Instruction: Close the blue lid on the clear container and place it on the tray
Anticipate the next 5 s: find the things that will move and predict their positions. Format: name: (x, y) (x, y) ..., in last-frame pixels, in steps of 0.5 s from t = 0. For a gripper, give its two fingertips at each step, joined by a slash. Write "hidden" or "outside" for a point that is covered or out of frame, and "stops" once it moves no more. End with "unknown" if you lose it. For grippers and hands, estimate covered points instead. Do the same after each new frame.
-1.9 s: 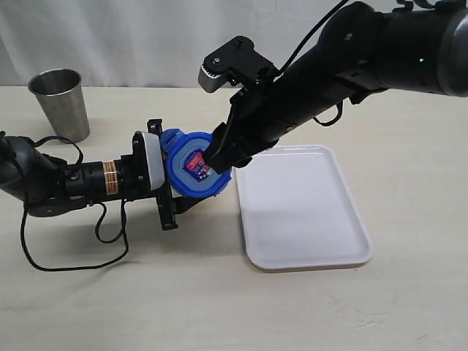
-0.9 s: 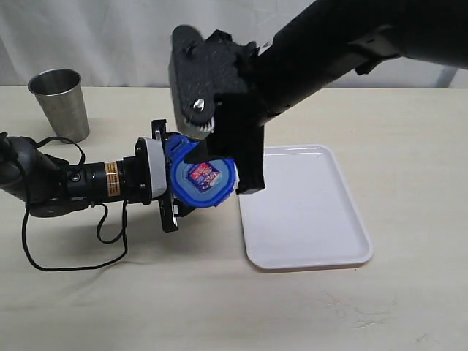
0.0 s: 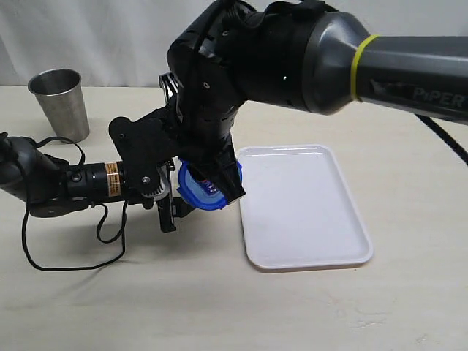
clear plastic container: (192, 177) (195, 183) (195, 187) (195, 188) (195, 189) (190, 178) (184, 163) (179, 148) (213, 132) (241, 121) (245, 116)
blue lid: (209, 181) (216, 190) (216, 196) (215, 197) (214, 197) (204, 170) (190, 135) (177, 101) (240, 115) (289, 136) (287, 148)
robot's left gripper: (214, 144)/(219, 193) (215, 147)/(219, 198) (215, 149)/(219, 202) (216, 152)/(219, 206) (217, 155)/(219, 210) (212, 138)/(223, 186) (203, 130)/(224, 167) (184, 120)/(200, 141) (231, 130)/(249, 169) (252, 90)/(228, 134) (267, 97)/(235, 137)
robot's right gripper: (201, 174)/(185, 145) (211, 180)/(198, 160) (208, 185)/(197, 168) (208, 196)/(198, 180) (212, 191)/(203, 175) (190, 132)/(191, 97) (240, 40)/(249, 30) outside outside outside outside

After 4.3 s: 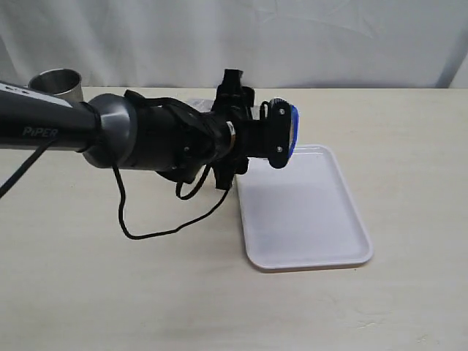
clear plastic container: (240, 123) (243, 118) (249, 122) (278, 147) (310, 144) (310, 149) (300, 171) (296, 178) stops
blue lid: (290, 132) (287, 144) (292, 152) (320, 149) (335, 108) (319, 104) (308, 130) (305, 137) (304, 137) stops
robot's left gripper: (248, 102)/(244, 152) (256, 90)/(225, 130) (275, 107)/(244, 148) (281, 128)/(282, 180) (324, 111)/(345, 157) (318, 119)/(342, 157) (307, 153)/(329, 188) (306, 154)/(329, 188) (304, 149)/(332, 192) (293, 149)/(319, 190) (275, 151)/(290, 192)

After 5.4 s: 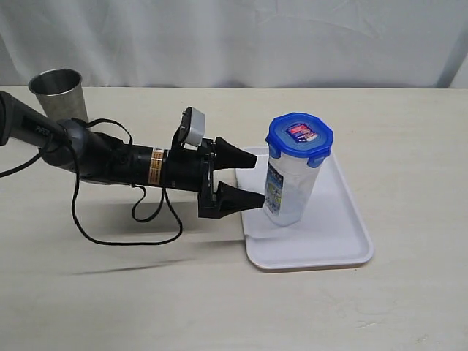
robot's left gripper: (259, 162)/(268, 201) (225, 150)/(225, 151) (152, 113)/(153, 114) (98, 55)/(101, 56) (97, 6)/(99, 8) (99, 70)/(98, 75) outside outside outside outside outside

